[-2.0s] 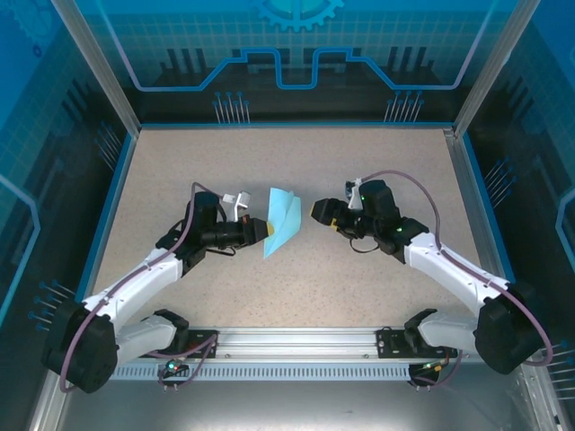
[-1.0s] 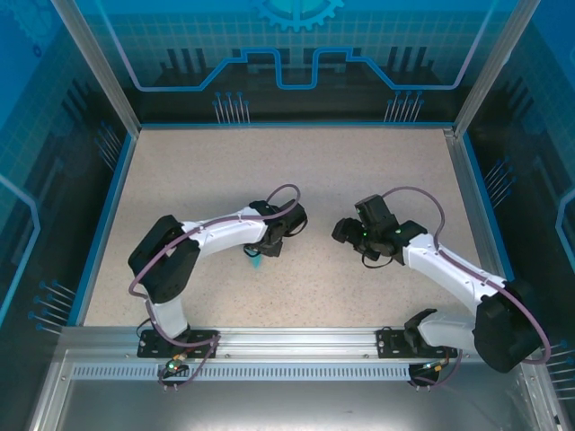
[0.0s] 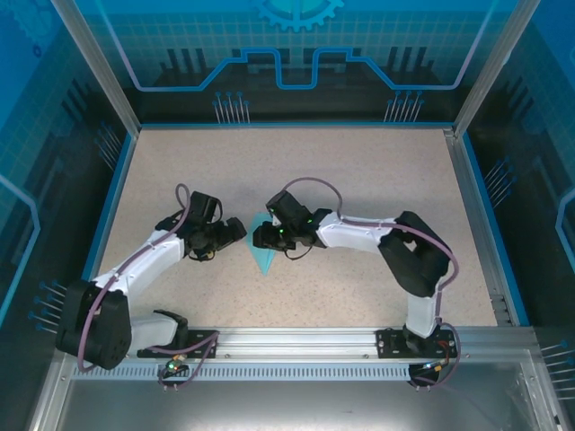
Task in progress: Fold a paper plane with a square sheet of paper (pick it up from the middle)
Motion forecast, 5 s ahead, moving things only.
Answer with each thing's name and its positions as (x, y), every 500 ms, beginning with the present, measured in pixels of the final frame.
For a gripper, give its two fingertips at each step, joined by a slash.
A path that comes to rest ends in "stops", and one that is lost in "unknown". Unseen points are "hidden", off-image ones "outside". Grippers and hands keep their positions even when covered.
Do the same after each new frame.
light blue folded paper: (263, 238) (265, 240) (280, 242) (283, 242) (284, 245) (286, 248) stops
robot's left gripper: (215, 248)/(240, 234) (217, 248)/(242, 232) (226, 250)/(249, 235) (227, 251)/(250, 235) (227, 251)/(250, 235) (232, 250)/(254, 234) (248, 257)/(268, 243) (265, 263)/(278, 254) (274, 260)/(281, 256) (281, 254)/(282, 254) (282, 254)/(282, 254)
robot's right gripper: (256, 243)/(264, 244) (264, 253)/(271, 255) (283, 250)/(290, 250) (270, 253)/(277, 253) (279, 264)/(286, 263) (284, 256)/(293, 254) (296, 253)/(303, 254) (298, 252)/(304, 254) (298, 252)/(304, 254) (297, 240)/(315, 240) (295, 265)/(312, 247)

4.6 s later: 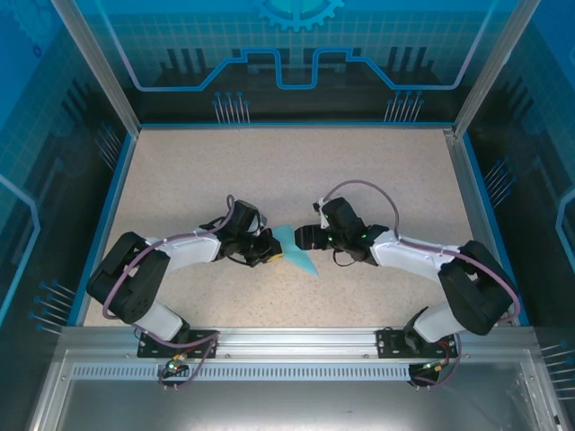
robot's left gripper: (282, 254)/(282, 254) (282, 254)/(282, 254) (282, 254)/(282, 254) (281, 254)/(282, 254) (273, 252)/(281, 245) (257, 246)/(270, 234) (261, 248)/(273, 238) (271, 248)/(280, 241) (274, 248)/(282, 243) (277, 250)/(284, 245) (282, 249)/(287, 245)
robot's right gripper: (298, 236)/(318, 233) (294, 267)/(309, 248) (287, 264)/(295, 250) (287, 259)/(292, 251) (290, 253)/(290, 253) (292, 251)/(292, 251) (287, 251)/(287, 251) (290, 247)/(290, 247) (292, 253)/(292, 253) stops

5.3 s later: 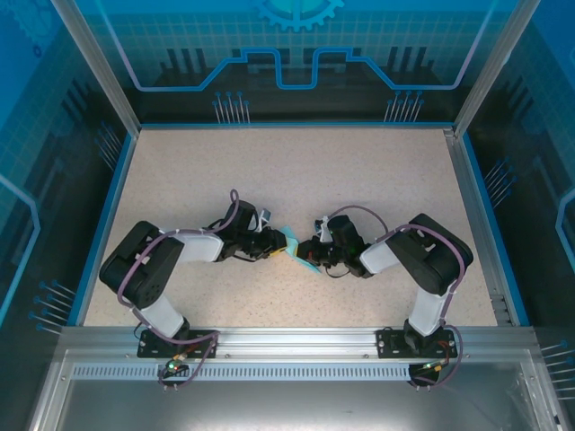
robot's right gripper: (295, 253)/(295, 253) (294, 253)/(294, 253) (292, 251)/(295, 253) (298, 251)/(307, 252) (298, 260)/(306, 255) stops

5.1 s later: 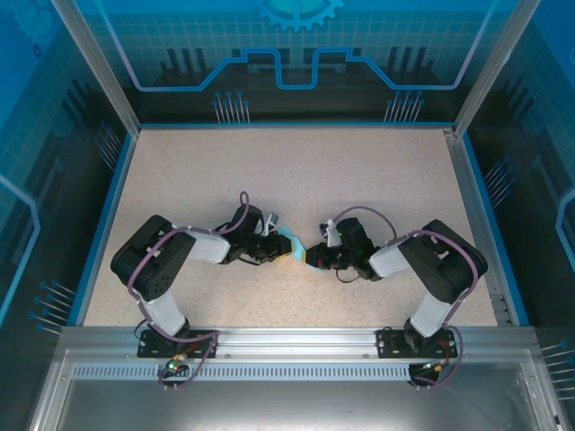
robot's right gripper: (304, 258)/(304, 258) (303, 258)/(303, 258) (303, 258)/(304, 258) (306, 261)/(309, 261) (308, 261)/(309, 261) (308, 261)/(309, 261) (307, 261)/(310, 261) (311, 262)/(312, 263) (310, 254)/(315, 254) (305, 264)/(308, 264) (308, 262)/(311, 262)

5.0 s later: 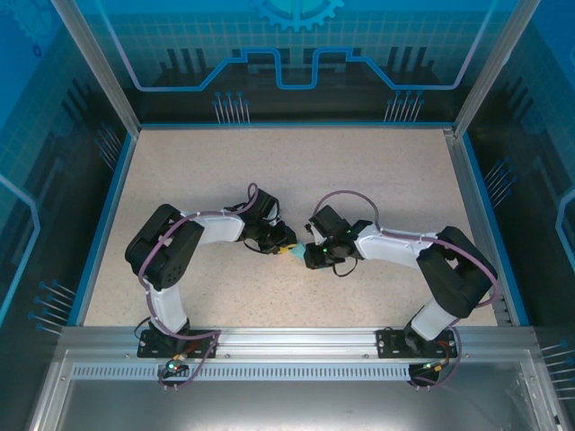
robot's left gripper: (290, 248)/(294, 245) (290, 248)/(294, 245) (290, 248)/(294, 245) (290, 248)/(294, 245) (289, 248)/(294, 245) (289, 248)/(294, 245) (289, 248)/(294, 245) (289, 248)/(294, 245) (280, 241)/(286, 238) (266, 235)/(272, 231) (263, 225)/(269, 222)
robot's right gripper: (308, 262)/(311, 262) (309, 264)/(312, 263) (310, 265)/(313, 265) (312, 265)/(315, 265) (316, 267)/(319, 266) (325, 274)/(328, 273) (300, 255)/(302, 254) (304, 261)/(306, 261) stops

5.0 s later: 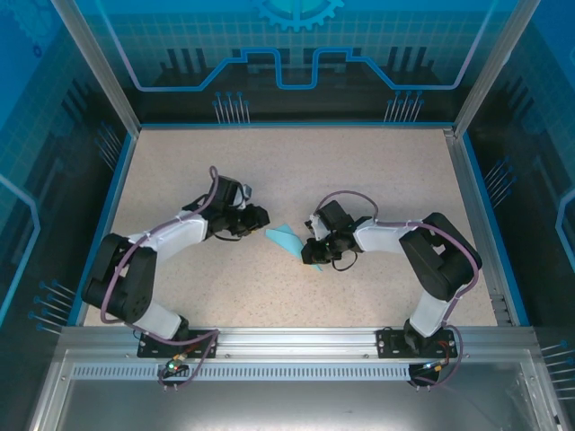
robot's left gripper: (262, 225)/(268, 222) (289, 247)/(292, 245) (288, 246)/(291, 244) (288, 245)/(292, 243) (305, 249)/(309, 247) (311, 259)/(313, 258) (308, 260)/(310, 260) (296, 251)/(299, 250) (272, 236)/(275, 234) (255, 228)/(262, 225) (269, 236)/(288, 233)
robot's right gripper: (304, 261)/(306, 261) (305, 262)/(306, 262) (311, 265)/(313, 265) (316, 268)/(318, 269) (316, 269)/(317, 269) (317, 269)/(317, 269) (317, 269)/(317, 269) (317, 269)/(318, 269) (317, 269)/(318, 269) (314, 264)/(321, 264) (324, 238)/(350, 239)

